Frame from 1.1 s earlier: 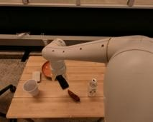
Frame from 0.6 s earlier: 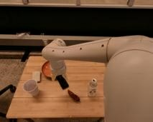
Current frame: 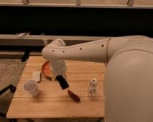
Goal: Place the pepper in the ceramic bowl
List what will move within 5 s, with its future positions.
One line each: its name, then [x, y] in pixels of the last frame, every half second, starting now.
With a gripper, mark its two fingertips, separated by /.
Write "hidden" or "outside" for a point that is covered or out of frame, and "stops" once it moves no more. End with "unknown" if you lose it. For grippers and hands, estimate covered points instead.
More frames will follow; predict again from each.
dark red pepper: [74, 96] [74, 96] [74, 96] [74, 96] [74, 96] [74, 96] [74, 96] [74, 96] [74, 96] [73, 96] [71, 87]
robot's right gripper: [54, 80]/[69, 79] [54, 80]/[69, 79] [54, 80]/[69, 79] [54, 80]/[69, 79] [56, 83]/[70, 81] [60, 90]/[74, 87] [63, 94]/[76, 90] [66, 95]/[79, 92] [67, 98]/[79, 94] [71, 98]/[74, 97] [72, 88]/[73, 88]

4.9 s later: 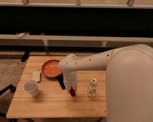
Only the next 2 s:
dark red pepper: [72, 90] [67, 73] [60, 68] [56, 69] [52, 70]
robot's right gripper: [72, 91]/[73, 91] [67, 76]/[68, 75] [59, 70]/[61, 69] [47, 70]/[56, 65] [44, 72]/[57, 65]

